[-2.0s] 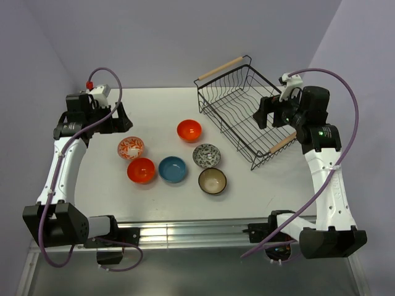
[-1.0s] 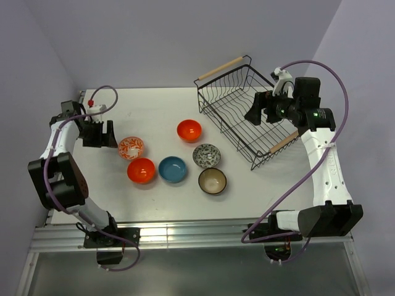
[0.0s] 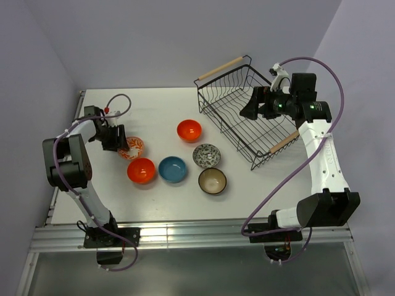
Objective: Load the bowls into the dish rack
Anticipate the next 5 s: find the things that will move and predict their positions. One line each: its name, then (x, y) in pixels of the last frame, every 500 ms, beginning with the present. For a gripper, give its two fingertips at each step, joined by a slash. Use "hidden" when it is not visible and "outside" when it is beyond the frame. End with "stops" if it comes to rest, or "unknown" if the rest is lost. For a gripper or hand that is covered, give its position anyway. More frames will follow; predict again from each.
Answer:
orange and white patterned bowl: (131, 148) (130, 141) (126, 116) (139, 102) (152, 117) (153, 120) (154, 121) (155, 123) (156, 122) (156, 123) (158, 126)
robot's left gripper: (120, 151)/(129, 149) (127, 151)/(129, 150) (121, 123)/(123, 122) (133, 98)/(135, 98) (151, 114)/(151, 114) (152, 117)/(153, 117) (153, 118)/(154, 118) (155, 120)/(156, 120) (156, 119)/(157, 119) (156, 120)/(158, 120) (156, 121)/(161, 121)
robot's right gripper: (241, 113)/(257, 111) (237, 111)/(252, 112) (236, 100)/(249, 101) (200, 108)/(208, 105) (170, 124)/(179, 120) (165, 127)/(173, 126) (163, 125)/(172, 124) (161, 125)/(169, 125) (159, 125)/(166, 126) (159, 125)/(166, 126) (160, 128)/(167, 129)

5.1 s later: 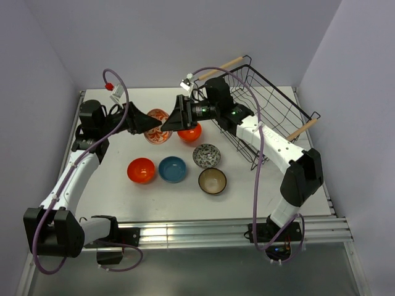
orange and white patterned bowl: (158, 126) (171, 117) (206, 97) (236, 86) (247, 84) hidden hidden hidden hidden hidden hidden
robot's left gripper: (156, 122)/(161, 122) (154, 123)/(162, 123) (152, 122)/(161, 123) (148, 121)/(158, 121) (146, 118)/(158, 119) (145, 118)/(157, 118) (143, 119)/(155, 118) stops
robot's right gripper: (161, 128)/(168, 129) (170, 121)/(178, 122) (204, 101)/(215, 102) (239, 87)/(255, 82) (244, 94)/(255, 82) (245, 91)/(251, 77) (246, 95)/(250, 81) (246, 98)/(249, 84) (247, 98)/(250, 84) (244, 98)/(247, 85) (243, 99)/(245, 83)

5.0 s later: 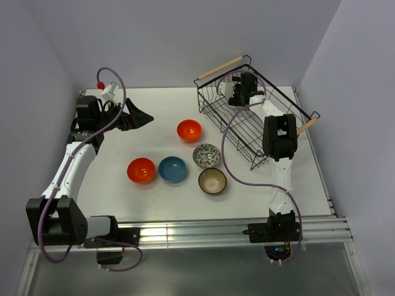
robot's left gripper: (141, 120)/(153, 118) (141, 120)/(153, 118) (141, 120)/(153, 118) (138, 120)/(150, 118) (138, 121)/(150, 118) (137, 120)/(150, 119) (144, 129)/(157, 133) (173, 146)/(185, 151) (194, 146)/(204, 150) (194, 150)/(202, 153) (198, 154)/(201, 155)
robot's right gripper: (243, 99)/(245, 83) (241, 103)/(244, 85) (238, 100)/(242, 83) (239, 104)/(242, 86) (239, 109)/(241, 91) (239, 99)/(245, 80) (258, 79)/(277, 64) (256, 108)/(277, 100) (256, 108)/(276, 105) (255, 110)/(274, 107) (254, 110)/(273, 108)

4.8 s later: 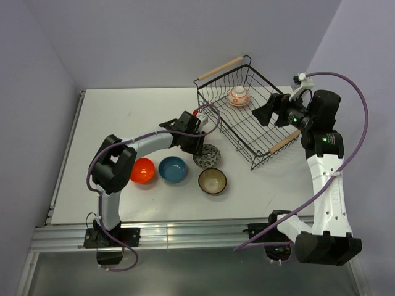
black floral bowl with pink outside: (207, 156) (210, 155) (208, 144) (191, 122) (186, 124) (186, 124) (186, 122) (187, 122) (187, 122) (187, 124) (197, 119)
robot's left gripper: (196, 153)/(202, 155) (200, 153)/(201, 153) (199, 141)/(200, 141) (181, 115)/(181, 115) (178, 118)/(178, 118) (179, 117)/(179, 117) (180, 117)/(180, 117) (182, 116)/(182, 117) (181, 116)/(182, 117) (179, 116)/(185, 119) (175, 117)/(186, 121)
robot's right gripper: (254, 111)/(272, 108) (255, 110)/(274, 108) (256, 105)/(274, 102) (225, 109)/(237, 103) (197, 120)/(206, 116) (191, 126)/(199, 124) (190, 126)/(197, 128) (190, 124)/(195, 126) (190, 125)/(195, 126) (190, 126)/(195, 127) (196, 124)/(201, 125)

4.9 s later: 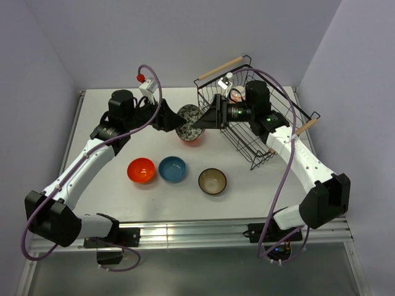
black floral bowl with pink outside: (190, 123) (217, 108) (243, 99) (262, 100) (264, 104) (263, 106) hidden hidden hidden (261, 116) (261, 117)
robot's left gripper: (177, 117)/(186, 120) (169, 116)/(182, 119) (149, 111)/(166, 110) (142, 112)/(160, 109) (140, 113)/(158, 109) (139, 114)/(156, 110) (137, 116)/(155, 111) stops
robot's right gripper: (193, 125)/(199, 125) (210, 117)/(218, 118) (241, 98)/(256, 95) (256, 108)/(271, 102) (256, 108)/(270, 101) (254, 110)/(267, 102) (254, 110)/(266, 101) (256, 113)/(267, 104) (256, 113)/(267, 104) (254, 115)/(268, 103) (248, 118)/(262, 106)

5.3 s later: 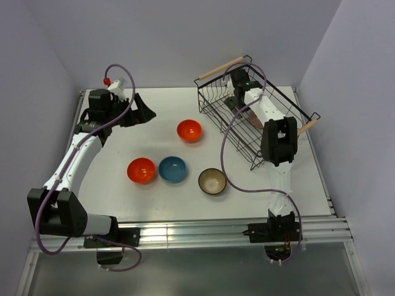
tan bowl with dark rim: (212, 181) (212, 181) (212, 181) (212, 181) (212, 181) (203, 156) (193, 119) (189, 112) (186, 109) stops
robot's left gripper: (139, 118)/(155, 114) (169, 137)/(181, 145) (192, 164)/(202, 176) (199, 169)/(207, 178) (204, 173)/(206, 175) (203, 153)/(203, 153) (187, 115)/(187, 115) (182, 110)/(182, 110) (177, 104)/(177, 104) stops
robot's right gripper: (243, 116)/(257, 104) (262, 77)/(285, 71) (269, 114)/(289, 111) (267, 121)/(285, 120) (266, 119)/(284, 119) (265, 106)/(280, 108) (227, 93)/(236, 91) (195, 108)/(204, 109) (192, 110)/(200, 115) (189, 109)/(196, 114) (189, 109)/(195, 114)

